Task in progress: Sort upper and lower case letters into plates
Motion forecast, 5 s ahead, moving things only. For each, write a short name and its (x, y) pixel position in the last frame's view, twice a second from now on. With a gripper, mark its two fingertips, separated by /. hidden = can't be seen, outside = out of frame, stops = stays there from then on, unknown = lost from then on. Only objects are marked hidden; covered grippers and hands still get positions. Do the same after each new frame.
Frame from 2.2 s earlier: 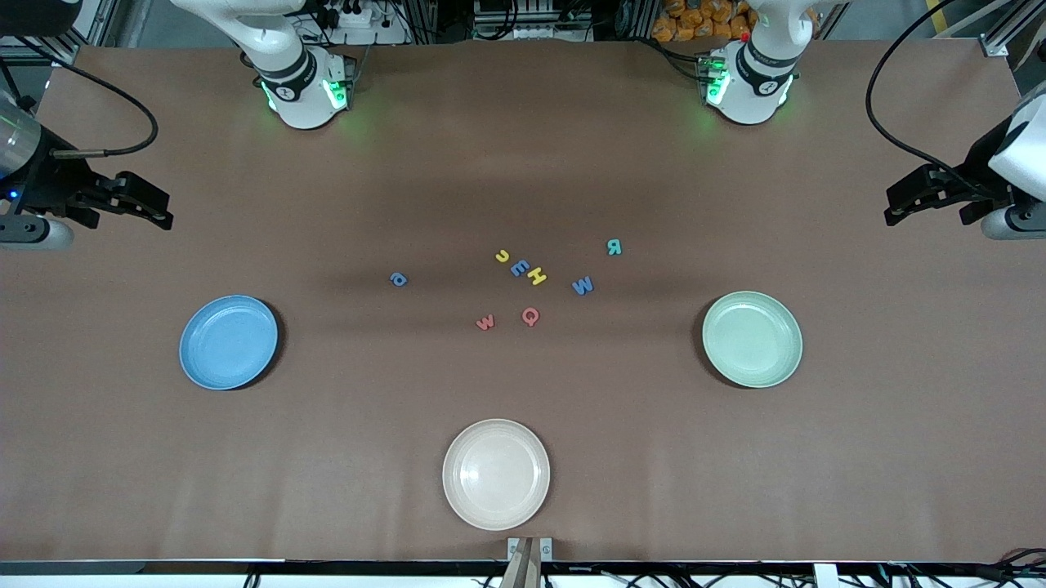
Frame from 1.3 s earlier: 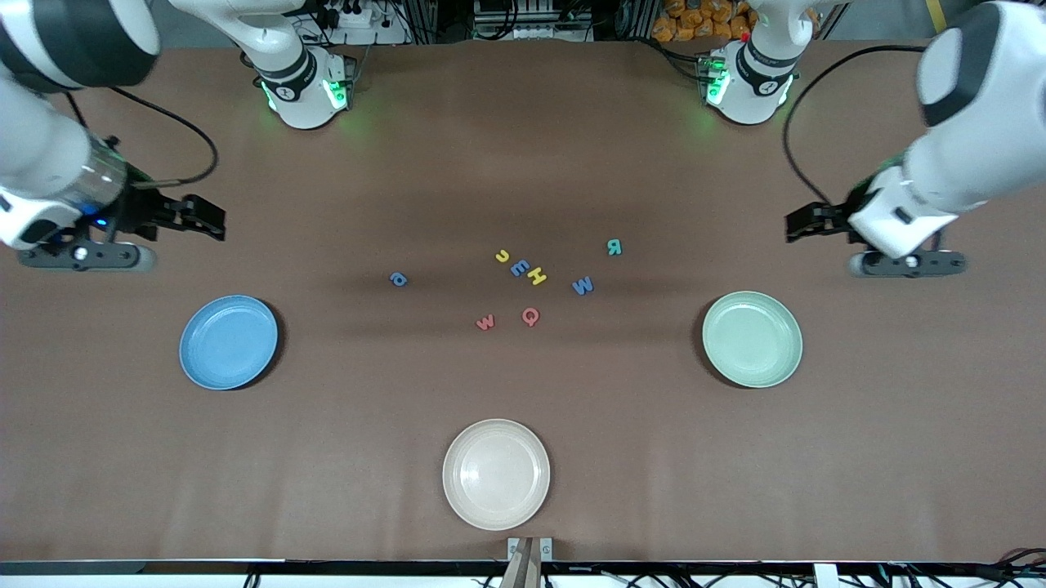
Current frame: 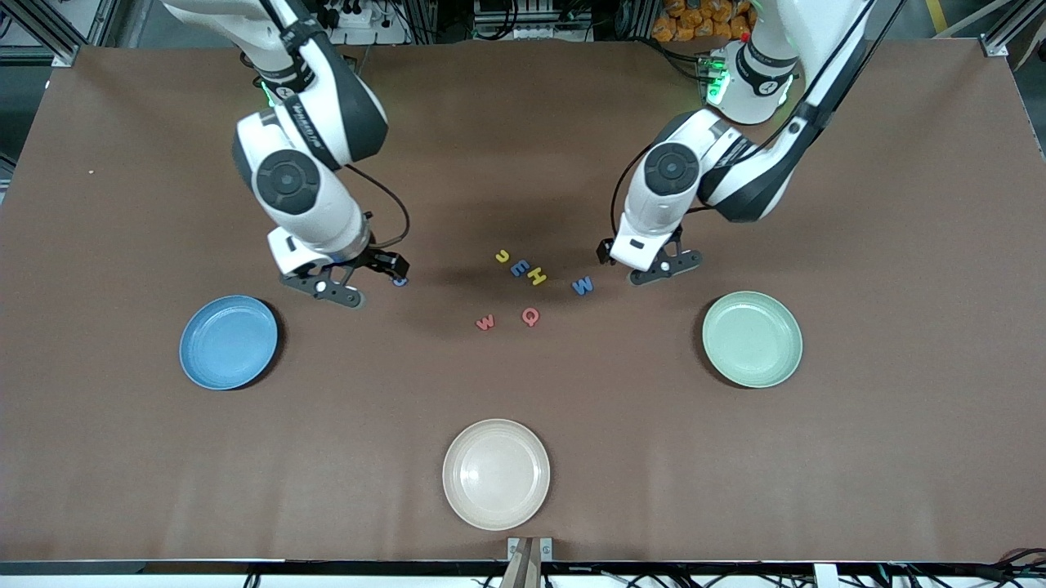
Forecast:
teal letter R: hidden hidden hidden hidden hidden hidden (715, 320) (743, 329) (722, 330) stops
robot's left gripper: (612, 261)/(654, 247) (594, 262)/(634, 248) (590, 254)/(628, 242) (595, 251)/(632, 241) (603, 251)/(626, 245) (624, 271)/(635, 267) (712, 326)/(725, 321) (745, 332)/(759, 327) (706, 337)/(746, 322) (614, 328)/(652, 306) (562, 302)/(595, 279)
robot's right gripper: (348, 258)/(394, 273) (367, 257)/(409, 272) (372, 252)/(413, 268) (368, 260)/(404, 278) (377, 265)/(410, 284) (378, 268)/(411, 287) (380, 271)/(413, 288) (393, 280)/(407, 287) (377, 291)/(391, 298) (265, 331)/(281, 335) (201, 338)/(228, 343)

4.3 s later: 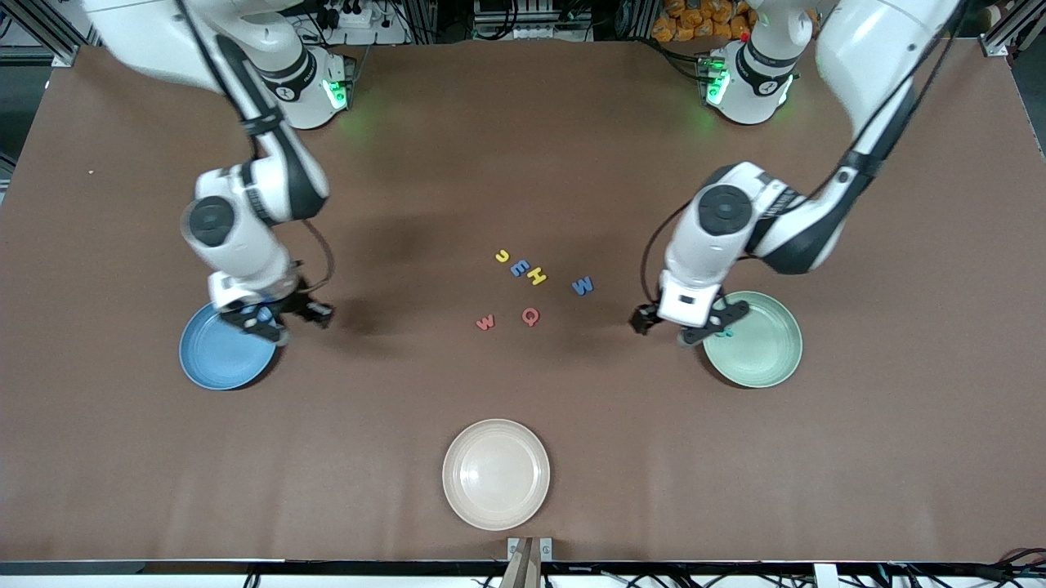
blue letter W: (582, 286) hidden hidden hidden hidden hidden hidden hidden (742, 348) hidden (742, 348)
robot's left gripper: (644, 332)/(682, 312) (572, 311)/(606, 288) (560, 295)/(593, 272) (570, 294)/(602, 271) (574, 290)/(592, 277) (596, 307)/(611, 296) (715, 348)/(734, 339) (747, 346)/(766, 339) (731, 350)/(772, 334) (684, 354)/(727, 339) (635, 356)/(677, 339)
robot's right gripper: (307, 319)/(322, 325) (212, 338)/(230, 341) (209, 336)/(251, 341) (289, 320)/(332, 319) (371, 302)/(413, 291) (457, 276)/(493, 254) (478, 282)/(508, 256) (485, 274)/(513, 247) (490, 269)/(517, 242) (487, 268)/(514, 241) (487, 265)/(509, 244)

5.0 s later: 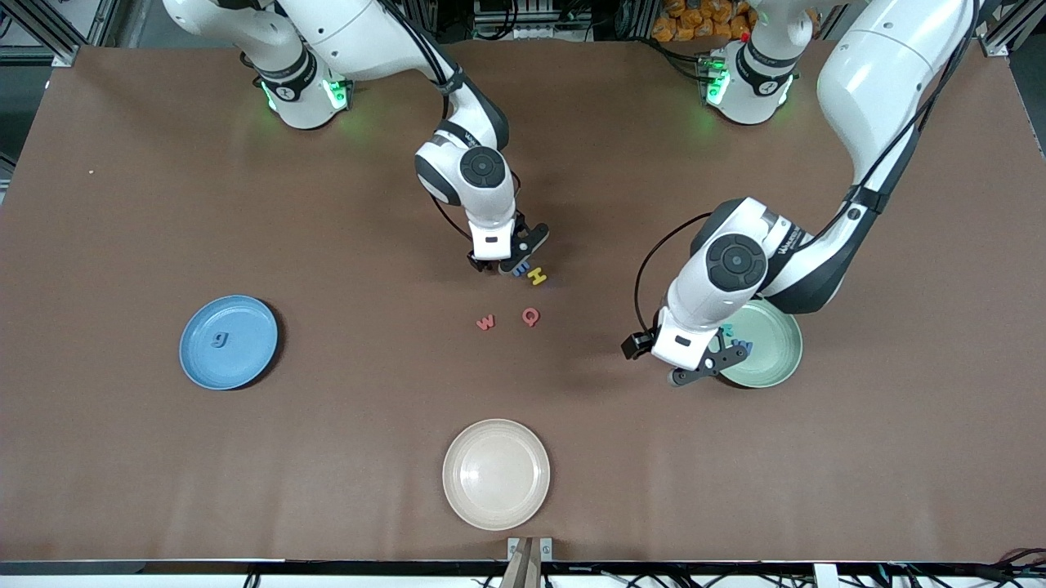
robot's left gripper: (635, 355)/(677, 339) (636, 362)/(678, 345) (601, 352)/(647, 344) (554, 343)/(599, 349) (517, 328)/(559, 343) (506, 320)/(546, 336) (502, 316)/(542, 331) (505, 313)/(541, 326) stops
robot's right gripper: (487, 266)/(509, 244) (493, 261)/(500, 254) (446, 290)/(456, 283) (318, 314)/(331, 310) (232, 320)/(245, 319) (206, 331)/(246, 328) (231, 325)/(286, 314) (205, 318)/(260, 310) (213, 323)/(267, 315) (257, 314)/(310, 301) (266, 314)/(316, 304)

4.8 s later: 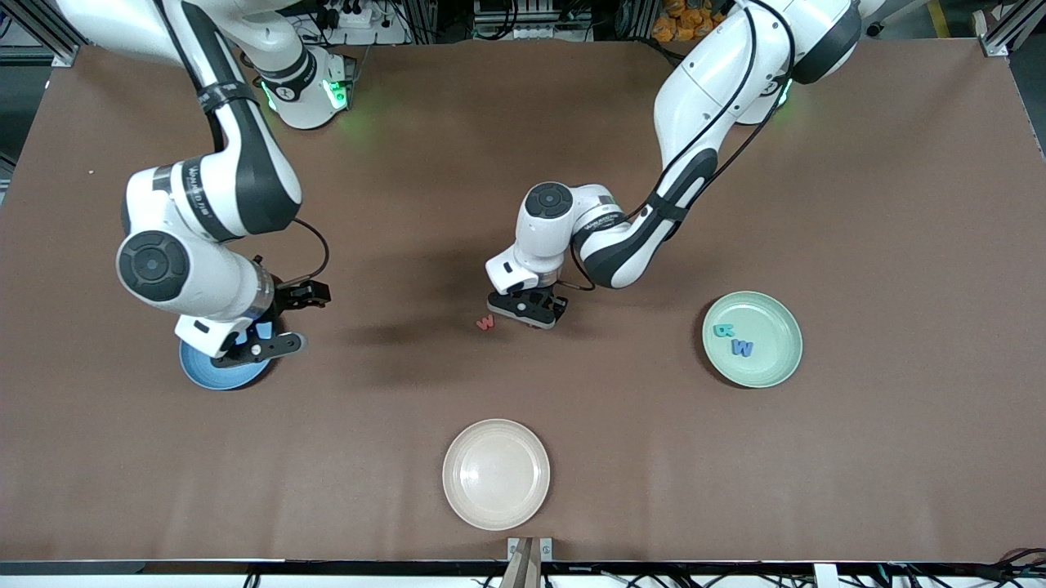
robot's left gripper: (512, 315)/(538, 324) (515, 315)/(537, 322) (519, 317)/(534, 322) (560, 340)/(578, 342) (686, 365)/(704, 364) (729, 351)/(745, 349) (721, 343)/(760, 336) (702, 336)/(751, 331) (711, 343)/(760, 337) stops
robot's right gripper: (268, 314)/(319, 302) (276, 314)/(324, 305) (300, 306)/(348, 301) (344, 297)/(391, 289) (435, 270)/(477, 252) (503, 248)/(536, 225) (502, 264)/(535, 241) (496, 276)/(529, 254) (495, 279)/(528, 257) stops

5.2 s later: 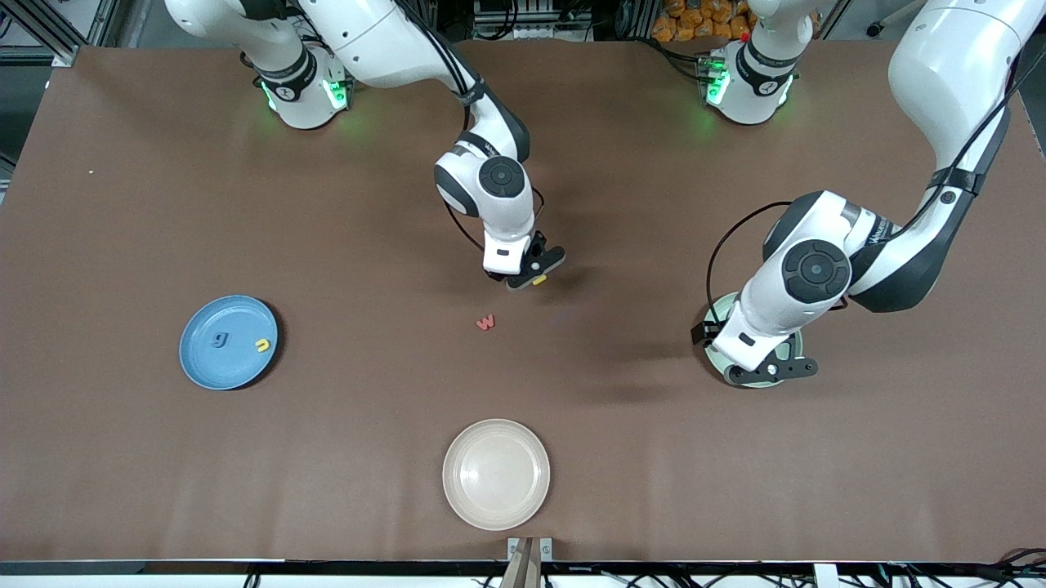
robot's left gripper: (706, 343)/(756, 337) (685, 338)/(734, 330) (623, 324)/(668, 311) (551, 312)/(593, 296) (518, 304)/(557, 287) (511, 301)/(547, 279) (517, 289)/(551, 269) (519, 288)/(544, 273) (523, 287)/(537, 278) (532, 305)/(546, 297) (630, 361)/(645, 353)
robot's right gripper: (508, 278)/(525, 267) (507, 280)/(522, 271) (451, 303)/(468, 296) (329, 338)/(349, 338) (252, 345)/(274, 347) (193, 338)/(215, 338) (214, 329)/(264, 331) (246, 332)/(293, 334) (288, 334)/(333, 342) (311, 332)/(353, 347) (371, 322)/(407, 345)

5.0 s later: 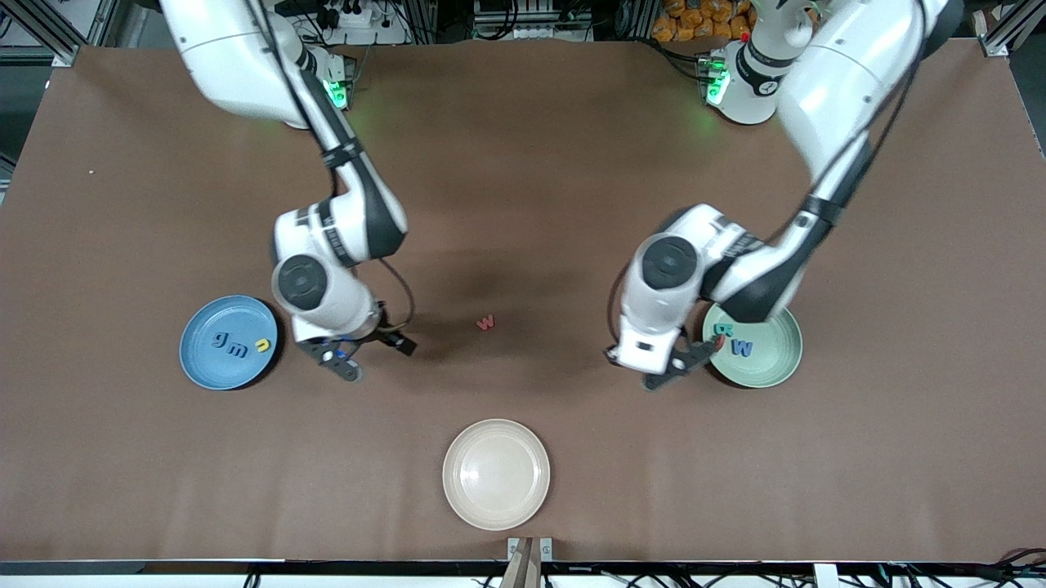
robot's left gripper: (626, 360)/(641, 352) (725, 365)/(740, 358) (749, 358)/(779, 345) (767, 357)/(816, 336) (814, 343)/(870, 331) (880, 309)/(946, 298) (889, 257)/(956, 246) (873, 235)/(940, 227) (863, 210)/(930, 207) stops
robot's right gripper: (368, 323)/(404, 346) (439, 308)/(467, 337) (458, 308)/(480, 341) (472, 309)/(493, 342) (476, 307)/(497, 341) (480, 302)/(502, 335) (471, 304)/(493, 337) (472, 306)/(494, 338) (476, 308)/(495, 335) (486, 320)/(493, 330) (436, 329)/(443, 339)

